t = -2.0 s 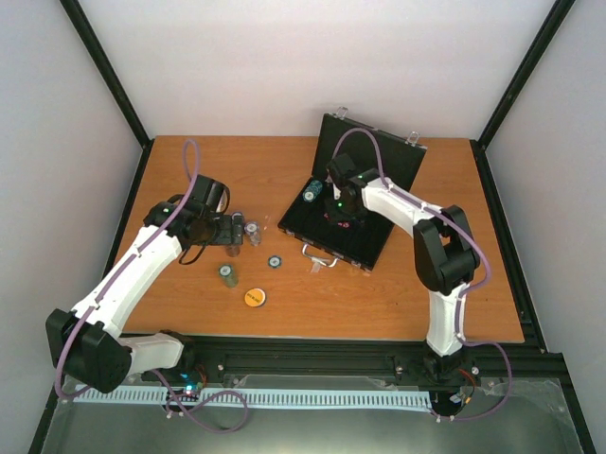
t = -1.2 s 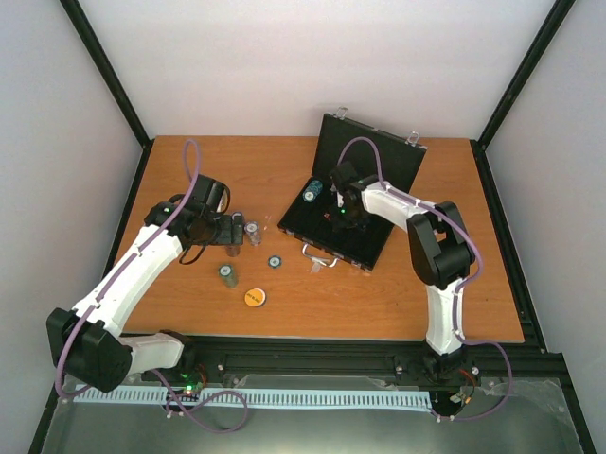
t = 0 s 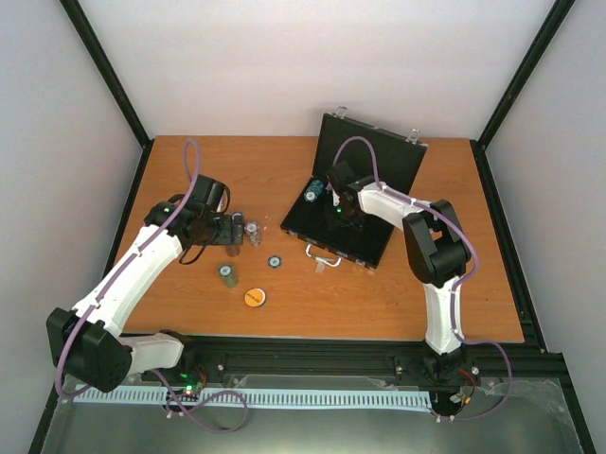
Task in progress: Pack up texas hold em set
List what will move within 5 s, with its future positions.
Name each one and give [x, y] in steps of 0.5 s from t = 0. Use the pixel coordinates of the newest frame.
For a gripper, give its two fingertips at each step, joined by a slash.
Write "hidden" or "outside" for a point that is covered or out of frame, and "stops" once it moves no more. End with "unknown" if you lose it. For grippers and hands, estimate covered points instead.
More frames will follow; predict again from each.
short blue chip stack: [275, 262] [275, 262] [275, 262] [275, 262] [275, 262] [275, 262] [275, 262] [275, 262] [275, 262] hidden [298, 252]
robot's left gripper: [203, 233]/[240, 232] [203, 233]/[240, 232] [203, 233]/[240, 232] [203, 233]/[240, 232] [203, 233]/[240, 232] [194, 232]/[233, 232] [180, 235]/[221, 234] stops
robot's right gripper: [330, 226]/[345, 223] [330, 219]/[344, 217] [338, 217]/[353, 215] [340, 227]/[355, 224] [332, 227]/[355, 222] [283, 245]/[314, 230] [265, 266]/[294, 250] [268, 269]/[292, 255] [267, 265]/[283, 255] [272, 264]/[282, 258] [277, 263]/[287, 257]

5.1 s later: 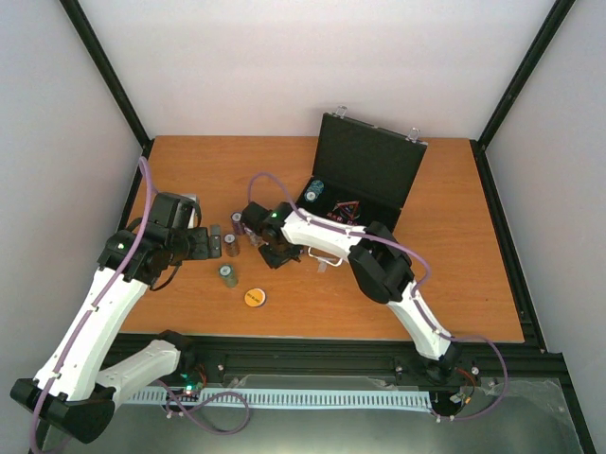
robot's right gripper: [278, 262]/[288, 256] [276, 254]/[291, 245] [285, 259]/[310, 251] [285, 248]/[308, 251] [291, 250]/[311, 257] [289, 250]/[308, 256] [287, 254]/[307, 261] [293, 258]/[300, 261] [288, 258]/[294, 259] [280, 255]/[302, 254] [277, 256]/[301, 252]

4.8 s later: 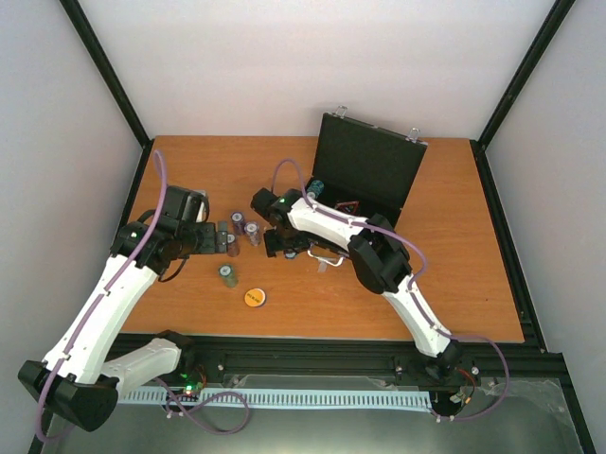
short blue chip stack: [290, 253] [291, 253] [291, 253] [292, 254] [294, 254] [294, 254] [292, 253] [280, 244] hidden hidden [274, 241]
robot's right gripper: [275, 255]/[298, 251] [282, 257]/[300, 253] [285, 257]/[297, 254] [283, 260]/[295, 257] [274, 260]/[306, 250] [278, 260]/[307, 250] [289, 260]/[306, 254] [292, 259]/[300, 256] [283, 261]/[301, 254] [265, 252]/[289, 243] [268, 247]/[289, 239]

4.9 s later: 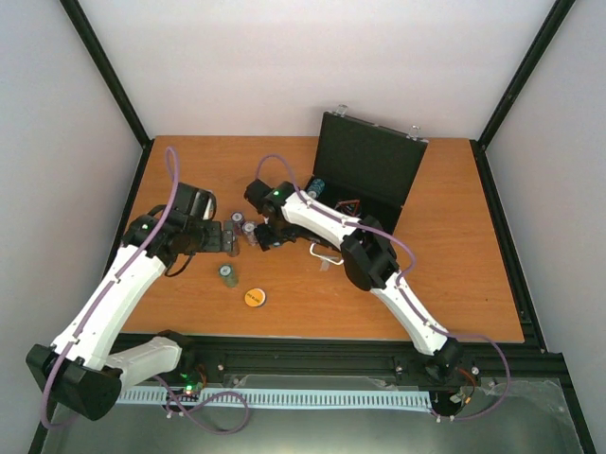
short blue chip stack: [275, 241] [274, 237] [273, 232] [273, 229] [273, 229] [275, 233] [281, 262] [285, 281] [286, 283] [286, 283] hidden
robot's right gripper: [267, 248]/[290, 239] [275, 243]/[284, 239] [275, 249]/[285, 245] [266, 221]/[277, 217] [268, 218]/[278, 215] [266, 230]/[276, 226] [272, 261]/[282, 255] [275, 274]/[292, 265] [274, 286]/[296, 272] [275, 294]/[297, 281] [277, 292]/[296, 280]

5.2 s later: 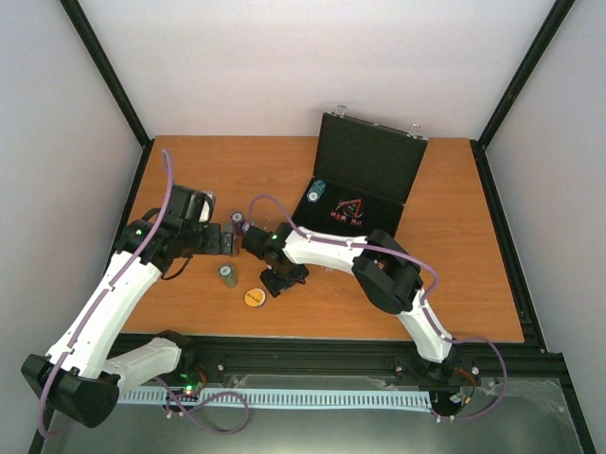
short blue chip stack: hidden [287, 283] [288, 281] [290, 275] hidden [272, 234] [277, 234] [277, 235] hidden hidden hidden
robot's left gripper: [194, 236]/[233, 237] [195, 236]/[233, 237] [195, 237]/[233, 238] [195, 237]/[233, 238] [195, 237]/[233, 238] [198, 236]/[235, 237] [201, 236]/[238, 237] [204, 227]/[241, 228] stops
robot's right gripper: [277, 291]/[296, 279] [279, 286]/[295, 276] [282, 284]/[292, 277] [283, 274]/[294, 267] [290, 235]/[301, 229] [302, 211]/[313, 207] [292, 211]/[311, 203] [270, 224]/[287, 213] [266, 239]/[281, 227] [271, 246]/[286, 233] [274, 246]/[286, 235]

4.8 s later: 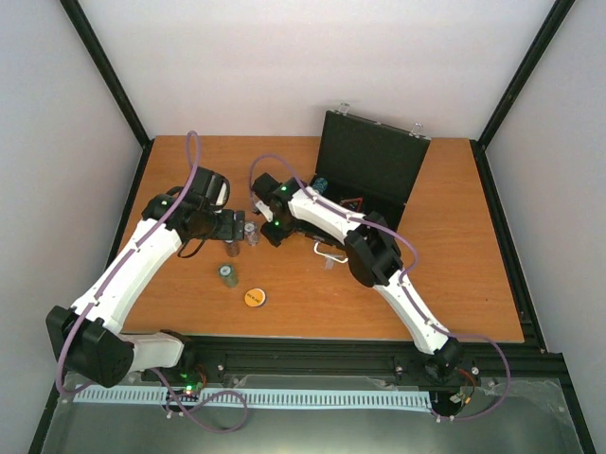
robot's right gripper: [273, 245]/[286, 233] [274, 249]/[283, 241] [275, 265]/[290, 251] [267, 241]/[285, 227] [267, 241]/[282, 229] [265, 245]/[278, 233] [267, 244]/[276, 236] [278, 248]/[287, 240] [274, 248]/[293, 231] [275, 251]/[294, 236] [276, 249]/[288, 239]

